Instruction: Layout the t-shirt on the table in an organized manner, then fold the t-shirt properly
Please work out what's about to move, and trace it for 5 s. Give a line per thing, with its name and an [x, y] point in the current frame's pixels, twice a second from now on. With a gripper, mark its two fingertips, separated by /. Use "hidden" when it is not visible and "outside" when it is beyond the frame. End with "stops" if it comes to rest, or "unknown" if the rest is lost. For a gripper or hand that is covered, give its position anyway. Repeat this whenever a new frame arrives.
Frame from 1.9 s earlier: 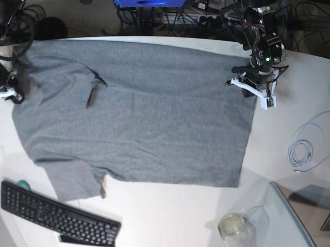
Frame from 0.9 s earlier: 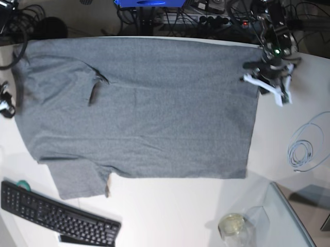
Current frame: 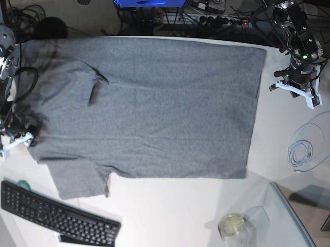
robot's left gripper: [294, 94]/[294, 94] [293, 95]/[293, 95] [292, 95]/[292, 95] [290, 92]/[290, 92] [290, 92]/[290, 92] [295, 94]/[295, 94] [293, 95]/[293, 95] [277, 129]/[277, 129] [281, 115]/[281, 115] [286, 111]/[286, 111] [286, 111]/[286, 111]
robot's right gripper: [33, 147]/[19, 140] [28, 143]/[27, 143] [38, 137]/[37, 137] [59, 113]/[51, 111] [40, 154]/[26, 145] [57, 153]/[43, 144] [49, 147]/[48, 147] [42, 158]/[40, 157] [54, 153]/[41, 142] [50, 147]/[44, 140] [46, 145]/[46, 144]

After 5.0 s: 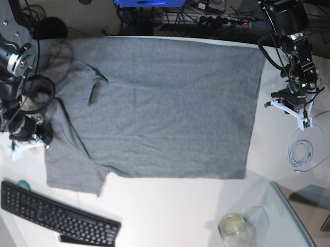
robot's left gripper: [286, 111]/[286, 111] [286, 112]/[286, 112] [284, 127]/[269, 134] [266, 138]/[244, 146] [249, 141]/[248, 141] [255, 137]/[255, 137] [259, 131]/[258, 131] [265, 121]/[240, 127] [249, 132]/[229, 136] [238, 131]/[237, 131] [253, 134]/[252, 134]
robot's right gripper: [46, 145]/[46, 144] [39, 157]/[39, 157] stops

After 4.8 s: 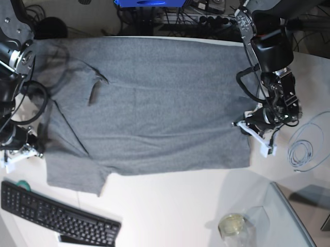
gray t-shirt: [137, 107] [136, 103] [136, 101] [136, 101] [136, 102] [136, 103] [137, 107] [135, 111] [134, 105] [134, 98] [135, 92]
robot's left gripper: [244, 131]/[243, 131] [252, 114]/[251, 114] [273, 115]/[251, 117] [265, 130]/[248, 138] [255, 139]/[238, 148] [239, 147]/[238, 148] [237, 173]/[236, 174] [245, 179]/[244, 179] [246, 162]/[245, 163] [250, 146]/[249, 146] [251, 139]/[250, 139]
robot's right gripper: [39, 155]/[39, 155] [40, 155]/[40, 155] [40, 155]/[40, 155] [39, 155]/[39, 155] [39, 155]/[39, 155] [39, 155]/[39, 155] [41, 172]/[41, 172] [39, 180]/[39, 180] [41, 163]/[40, 163] [32, 154]/[32, 154] [26, 141]/[26, 140]

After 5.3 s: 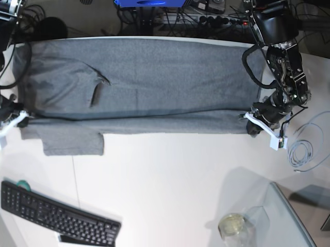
gray t-shirt: [135, 89] [135, 86] [136, 84] [136, 82] [137, 80] stops
robot's left gripper: [251, 132]/[250, 132] [252, 120]/[251, 120] [255, 120]/[254, 120] [254, 110]/[253, 110] [257, 101]/[256, 101] [248, 96]/[247, 96] [254, 95]/[253, 94] [282, 110]/[258, 110] [246, 94]/[246, 94] [250, 95]/[250, 95] [250, 96]/[250, 96]
robot's right gripper: [24, 129]/[24, 128] [28, 111]/[27, 111] [25, 108]/[24, 108] [26, 101]/[25, 101] [30, 94]/[29, 94] [34, 90]/[34, 89] [35, 90]/[32, 89] [25, 112]/[14, 110] [52, 141]/[42, 140] [53, 135]/[42, 134] [47, 136]/[47, 136]

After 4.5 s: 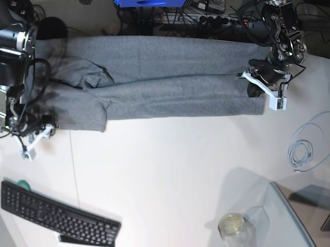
gray t-shirt: [139, 80] [139, 80] [140, 79] [140, 79] [141, 79] [141, 79] [140, 86] [139, 93] [138, 97] stops
robot's left gripper: [250, 95]/[250, 95] [250, 96]/[250, 96] [252, 96]/[252, 96] [254, 97]/[254, 97] [256, 97]/[256, 97] [252, 100]/[252, 100] [236, 91]/[236, 91] [236, 107]/[236, 107] [267, 117]/[267, 117] [284, 102]/[258, 106] [263, 106]/[246, 111]
robot's right gripper: [53, 135]/[42, 134] [47, 136]/[47, 136] [45, 125]/[44, 125] [46, 97]/[45, 97] [54, 70]/[53, 70] [42, 76]/[31, 74] [38, 123]/[38, 123] [34, 131]/[33, 130] [30, 136]/[30, 136] [51, 128]/[42, 128] [56, 116]/[45, 116]

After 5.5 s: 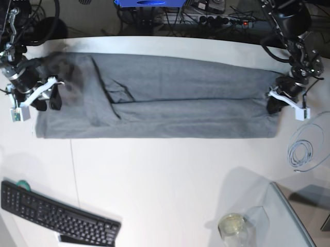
gray t-shirt: [153, 98] [147, 98] [142, 98] [136, 98] stops
robot's left gripper: [271, 112]/[270, 112] [244, 110]/[241, 109] [204, 117]/[202, 116] [185, 117]/[183, 116] [184, 116]/[182, 115] [181, 115]/[161, 104] [187, 121]/[176, 115] [182, 92]/[182, 92] [201, 87]/[201, 87] [273, 96]/[273, 96] [254, 103]/[254, 103]
robot's right gripper: [56, 112]/[44, 112] [56, 112]/[44, 112] [45, 110]/[33, 109] [39, 111]/[28, 110] [40, 114]/[28, 112] [40, 114]/[28, 112] [40, 114]/[28, 112] [44, 113]/[33, 111] [40, 128]/[28, 125] [39, 114]/[30, 106] [62, 107]/[52, 101]

